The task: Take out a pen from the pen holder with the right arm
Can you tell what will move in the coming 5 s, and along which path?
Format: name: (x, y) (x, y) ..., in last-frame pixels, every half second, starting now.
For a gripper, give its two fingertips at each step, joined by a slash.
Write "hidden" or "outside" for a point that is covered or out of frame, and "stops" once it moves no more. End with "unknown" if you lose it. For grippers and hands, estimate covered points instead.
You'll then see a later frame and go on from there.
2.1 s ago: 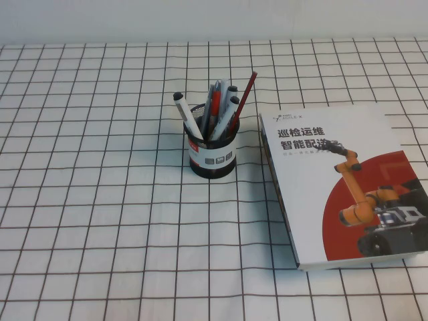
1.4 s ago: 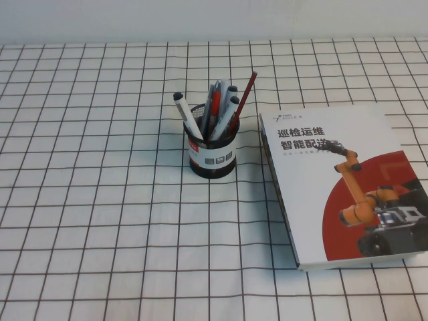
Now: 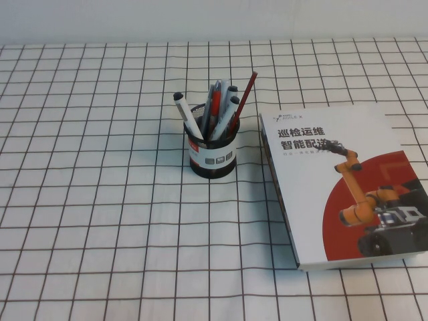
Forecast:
red pencil: (234, 120) (234, 120) (234, 120) (234, 120) (234, 120) (234, 120) (234, 120) (235, 119) (236, 119) (238, 106) (251, 67)
black robot gripper: outside outside (373, 145)/(388, 130) (290, 107)/(317, 101) (259, 93)/(289, 88) (242, 84)/(270, 83) (236, 78)/(262, 80) (239, 78)/(259, 79) (245, 78)/(256, 79) (249, 64)/(257, 65) (259, 20)/(268, 20)

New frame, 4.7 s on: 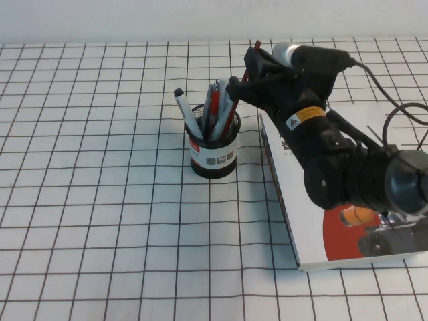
red pencil: (239, 94) (259, 49) (251, 137) (244, 226) (245, 241) (242, 239) (233, 240) (226, 242) stops
black robot gripper: (251, 49)/(259, 51) (265, 0)/(274, 0) (247, 86)/(256, 85) (230, 171)/(238, 171) (232, 190)/(240, 189) (232, 189)/(240, 188) (230, 181)/(247, 182) (245, 167)/(271, 163) (338, 159)/(370, 134) (413, 247)/(423, 223) outside

